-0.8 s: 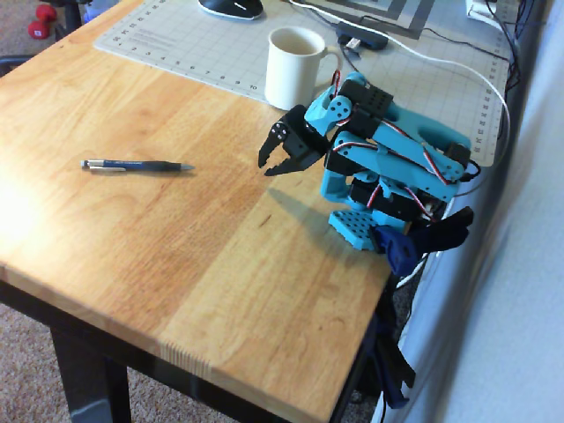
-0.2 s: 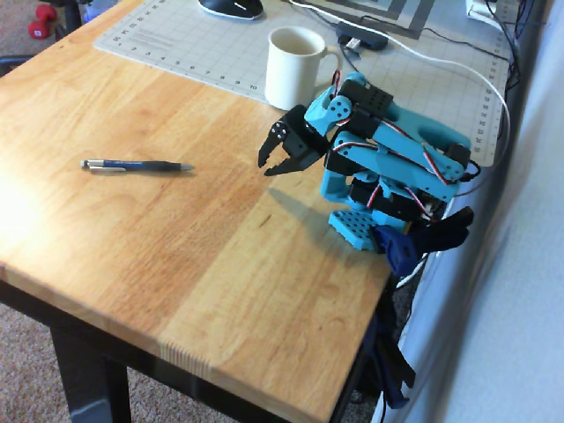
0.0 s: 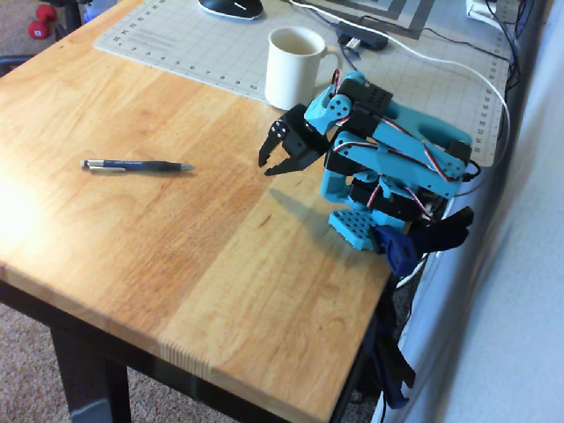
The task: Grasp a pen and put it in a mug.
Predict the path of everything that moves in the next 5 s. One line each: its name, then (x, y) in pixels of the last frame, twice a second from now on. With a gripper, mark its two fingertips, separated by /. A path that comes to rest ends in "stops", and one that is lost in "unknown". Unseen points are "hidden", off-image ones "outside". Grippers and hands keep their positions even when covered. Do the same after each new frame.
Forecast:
blue and black pen: (137, 166) (137, 166) (137, 166) (137, 166) (139, 164) (142, 161) (145, 158) (172, 134) (222, 81) (272, 26) (301, 21)
gripper: (266, 175)/(263, 172) (234, 158)/(227, 138) (173, 153)/(181, 135) (155, 175)/(168, 160) (156, 181)/(164, 171) (157, 181)/(160, 177) (168, 166)/(170, 161) (191, 130)/(187, 123) (222, 61)/(216, 60) outside outside

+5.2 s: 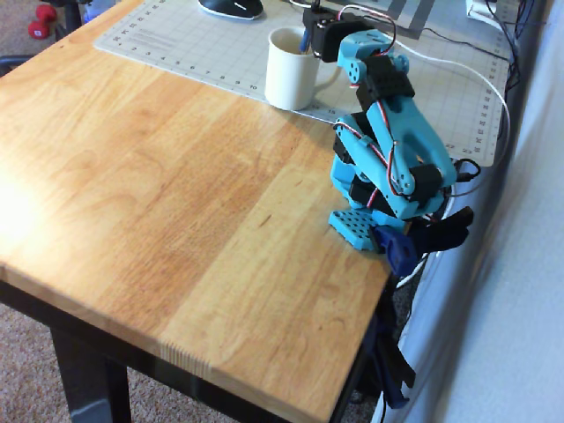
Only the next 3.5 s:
blue and black pen: (308, 32) (303, 47) (299, 63) stops
gripper: (314, 7)/(307, 8) (310, 25)/(303, 26) (305, 25)/(281, 30) (264, 37)/(240, 27) (234, 97)/(217, 69) (242, 155)/(220, 126) (263, 179)/(237, 154) (262, 178)/(249, 166)

